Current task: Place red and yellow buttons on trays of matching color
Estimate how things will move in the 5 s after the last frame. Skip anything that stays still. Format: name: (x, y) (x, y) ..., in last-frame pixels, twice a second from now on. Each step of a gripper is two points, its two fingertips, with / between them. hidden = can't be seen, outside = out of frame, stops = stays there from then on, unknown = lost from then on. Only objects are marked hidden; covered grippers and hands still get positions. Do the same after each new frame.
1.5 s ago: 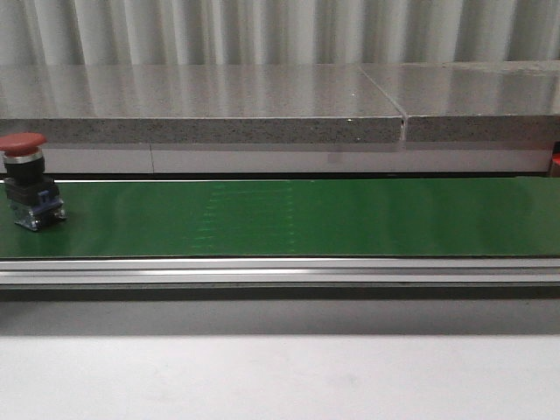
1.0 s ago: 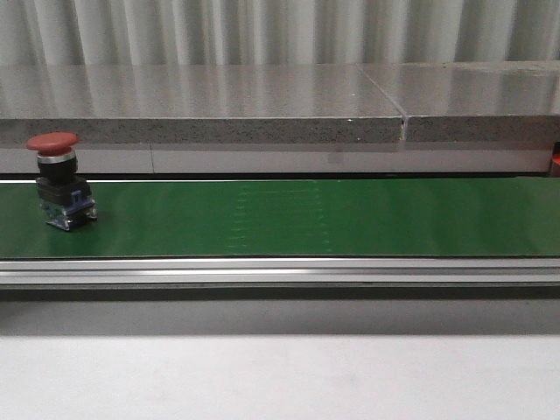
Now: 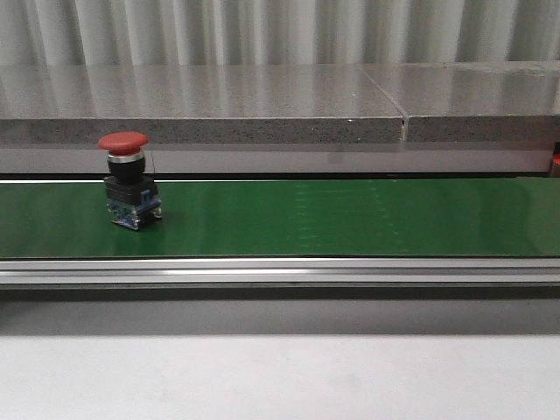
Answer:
red mushroom push button: (130, 180) (163, 180) (197, 180) (231, 179) (264, 179) (298, 179) (333, 179) (367, 179) (404, 178) (440, 178) (475, 178)
yellow mushroom push button: hidden hidden hidden hidden hidden (0, 189) (25, 186) (51, 183) (85, 182) (121, 182) (155, 182)

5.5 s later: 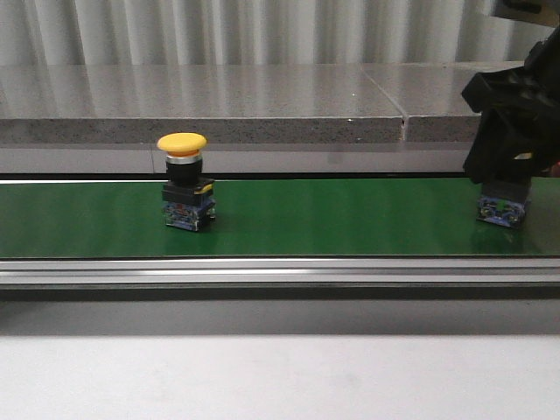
yellow mushroom push button: (186, 181) (220, 181) (254, 180) (290, 180) (326, 180) (361, 180) (395, 179) (430, 179) (465, 179) (501, 178) (533, 177)
black gripper: (473, 178)/(515, 178) outside outside outside outside outside outside outside outside (516, 159)/(557, 160) (507, 177)/(547, 179)

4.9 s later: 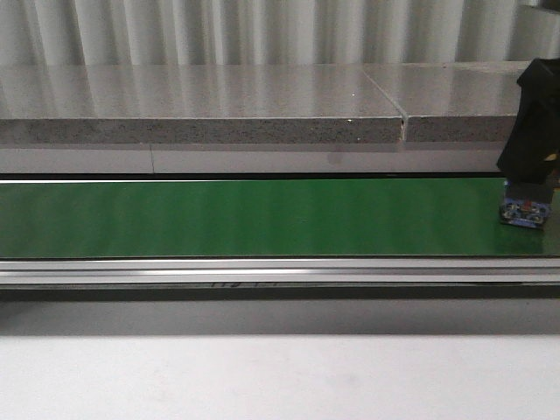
yellow mushroom push button: (530, 178) (542, 173) hidden hidden hidden hidden hidden hidden hidden hidden hidden

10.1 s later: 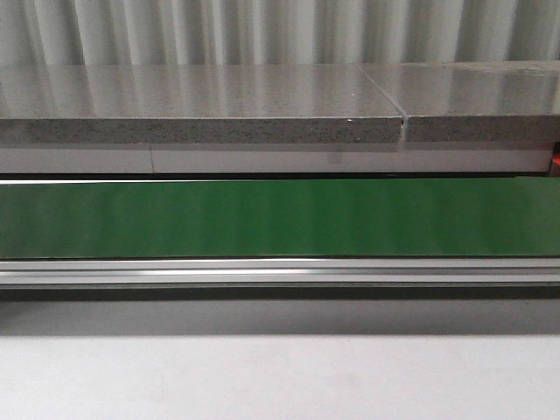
red mushroom push button: hidden hidden hidden hidden hidden hidden hidden (0, 192) (6, 183) (26, 178) (55, 178)

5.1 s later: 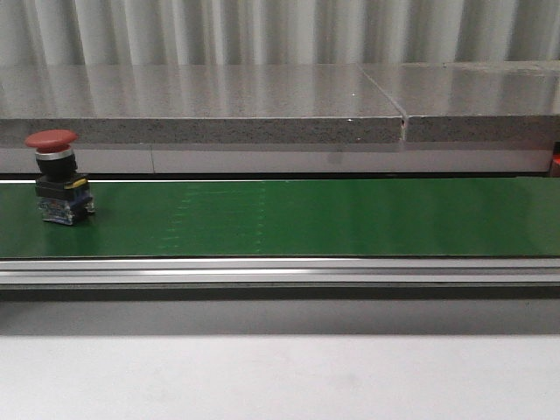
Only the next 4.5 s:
red mushroom push button: (60, 178) (93, 177) (125, 177) (159, 176) (193, 176) (226, 176) (259, 176) (291, 175) (325, 175) (359, 174)

